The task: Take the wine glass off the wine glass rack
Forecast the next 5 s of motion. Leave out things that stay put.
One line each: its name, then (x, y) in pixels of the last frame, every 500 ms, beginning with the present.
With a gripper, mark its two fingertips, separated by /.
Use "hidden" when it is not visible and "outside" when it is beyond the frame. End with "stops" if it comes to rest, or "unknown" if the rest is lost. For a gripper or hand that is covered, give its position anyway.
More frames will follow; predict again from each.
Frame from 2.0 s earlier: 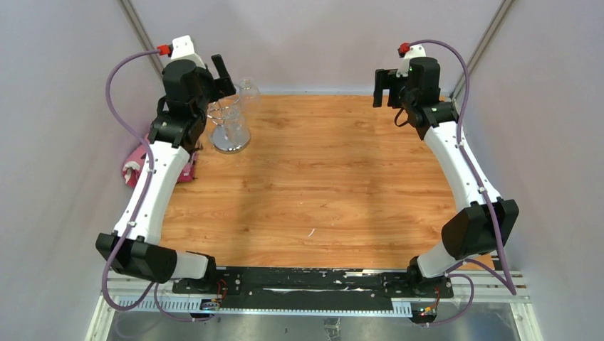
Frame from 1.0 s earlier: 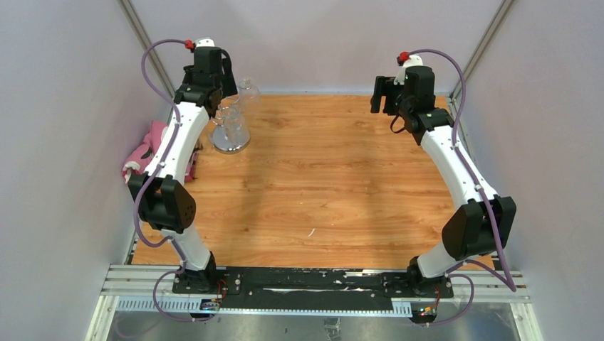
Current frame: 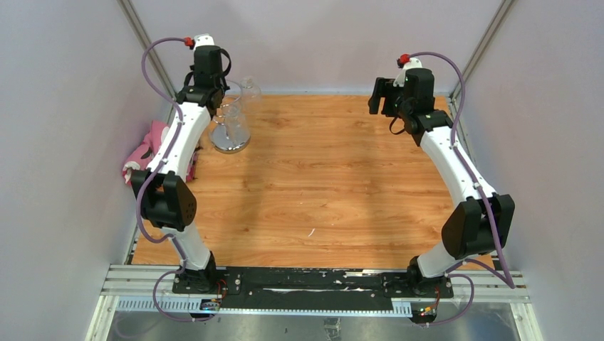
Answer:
chrome wine glass rack: (226, 121) (226, 121) (228, 121) (234, 123) (255, 125) (279, 128) (292, 129) stops
clear wine glass: (251, 93) (251, 93) (252, 94) (259, 97) (281, 101) (308, 106) (323, 112) stops
clear wine glass: (235, 123) (235, 123) (236, 124) (242, 128) (265, 135) (290, 140) (301, 144) stops
clear wine glass: hidden hidden hidden (210, 133) (232, 133) (256, 131) (269, 128) stops
robot's left gripper: (210, 83)/(214, 82) (214, 90)/(217, 90) (215, 92)/(218, 92) (223, 97)/(226, 96) (245, 100)/(249, 99) (273, 103)/(276, 103) (290, 106)/(293, 106) (290, 106)/(293, 106) (281, 100)/(295, 100) (257, 102)/(272, 101) (249, 111)/(265, 110)
robot's right gripper: (370, 102)/(392, 102) (368, 104)/(389, 105) (365, 105)/(385, 106) (364, 107)/(384, 108) (369, 108)/(388, 110) (376, 105)/(396, 108) (382, 104)/(402, 107) (382, 104)/(402, 107) (377, 105)/(400, 108) (365, 107)/(384, 109) (342, 94)/(347, 98)

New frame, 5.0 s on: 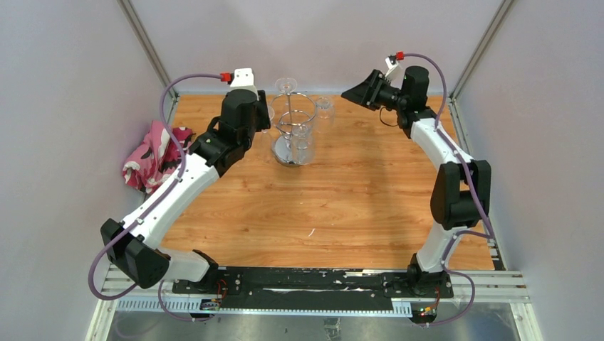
robot's left gripper: (249, 110)/(265, 109) (240, 109)/(258, 107) (235, 113)/(253, 111) (233, 114)/(252, 112) (234, 114)/(252, 112) (235, 114)/(254, 112) (236, 114)/(257, 112) (237, 114)/(257, 112) (239, 114)/(259, 113) stops
robot's right gripper: (343, 94)/(349, 98) (336, 94)/(338, 99) (330, 101)/(332, 106) (324, 101)/(324, 105) (324, 103)/(324, 103) (327, 104)/(327, 104) (331, 102)/(331, 104) (333, 99)/(335, 104) (335, 99)/(335, 99) stops

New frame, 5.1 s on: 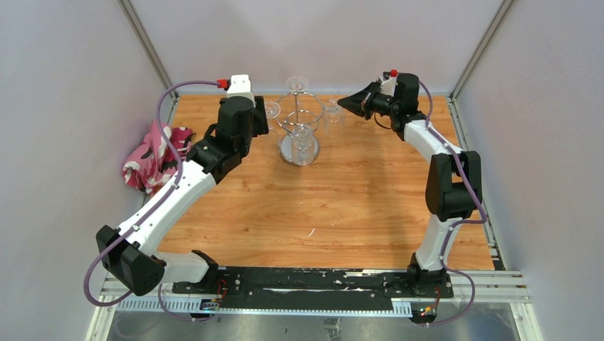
clear wine glass: (333, 117) (331, 118) (330, 118) (331, 118) (336, 118) (341, 115) (363, 106) (366, 102) (366, 98) (362, 85) (348, 78)
robot's left gripper: (242, 115)/(262, 114) (245, 115)/(264, 114) (245, 115)/(264, 114) (245, 115)/(264, 114) (245, 115)/(264, 114) (246, 115)/(265, 114) (257, 114)/(276, 114) (276, 111)/(297, 117) (291, 109)/(312, 119) (319, 90)/(318, 88) (322, 88)/(315, 87)
robot's right gripper: (339, 102)/(339, 102) (337, 103)/(338, 106) (336, 106)/(336, 107) (337, 106)/(337, 106) (343, 106)/(343, 107) (349, 104)/(349, 105) (371, 94)/(371, 95) (375, 90)/(375, 91) (375, 88)/(375, 88) (380, 73)/(380, 74) (356, 73)/(355, 74)

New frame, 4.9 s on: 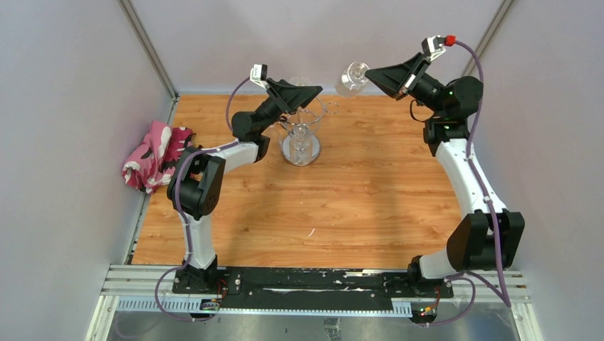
clear wine glass: (352, 80) (335, 73) (322, 80) (317, 85) (300, 89) (296, 91) hidden hidden hidden (226, 134) (225, 134)
robot's left gripper: (321, 88)/(315, 87) (318, 88)/(310, 88) (317, 90)/(309, 90) (311, 92)/(306, 93) (302, 91)/(297, 93) (298, 93)/(296, 94) (252, 68)/(257, 68) (216, 92)/(223, 90) (221, 118)/(227, 116) (228, 133)/(233, 132) (228, 135)/(234, 134)
robot's right gripper: (366, 72)/(366, 72) (352, 65)/(352, 65) (336, 72)/(336, 73) (334, 77)/(334, 77) (321, 84)/(321, 84) (321, 83)/(320, 85) (333, 84)/(324, 94) (357, 75)/(371, 78) (371, 92)/(396, 93) (370, 97)/(395, 99) (368, 98)/(392, 101)

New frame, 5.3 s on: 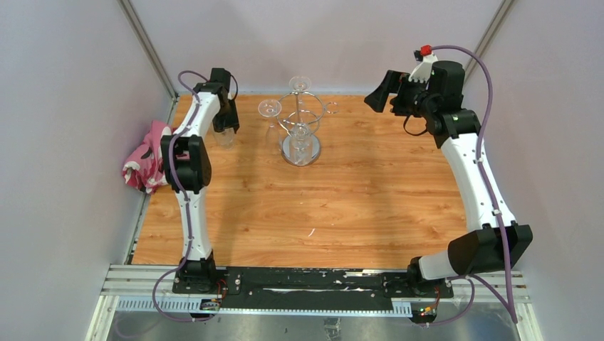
robot's left gripper: (224, 134)/(234, 132) (212, 107)/(225, 104) (242, 113)/(256, 111) (259, 117)/(271, 116) (269, 123)/(280, 121) (274, 123)/(285, 122) (288, 134)/(299, 133) (289, 134)/(299, 133) (287, 134)/(297, 134) (290, 132)/(299, 133) (291, 131)/(298, 131)
robot's right gripper: (366, 99)/(390, 101) (362, 113)/(382, 117) (351, 122)/(358, 125) (319, 123)/(322, 125) (305, 125)/(308, 126) stops

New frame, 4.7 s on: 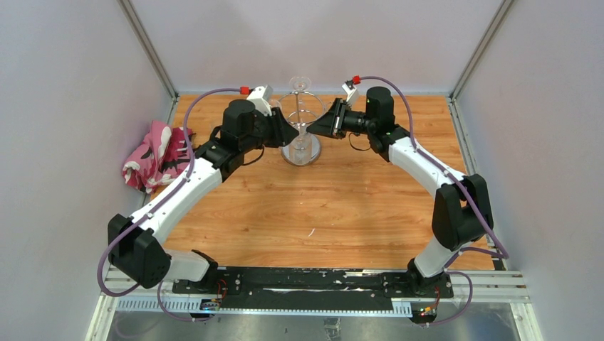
clear wine glass: (301, 144) (301, 142) (300, 139) (298, 139) (293, 139) (292, 140) (297, 147) (312, 129) (323, 104) (320, 93) (312, 94)
robot's left gripper: (291, 132)/(299, 132) (291, 130)/(298, 130) (289, 126)/(295, 126) (287, 126)/(293, 126) (285, 125)/(290, 125) (278, 129)/(284, 129) (271, 132)/(281, 133) (284, 137)/(285, 137) (295, 122)/(302, 133) (291, 108)/(294, 120) (292, 101)/(293, 113)
robot's right gripper: (306, 129)/(308, 130) (306, 128)/(308, 130) (302, 124)/(304, 126) (296, 128)/(298, 130) (295, 128)/(296, 129) (291, 131)/(292, 131) (297, 140)/(298, 141) (314, 136)/(314, 136) (332, 102)/(332, 102) (331, 93)/(331, 93) (326, 92)/(326, 93)

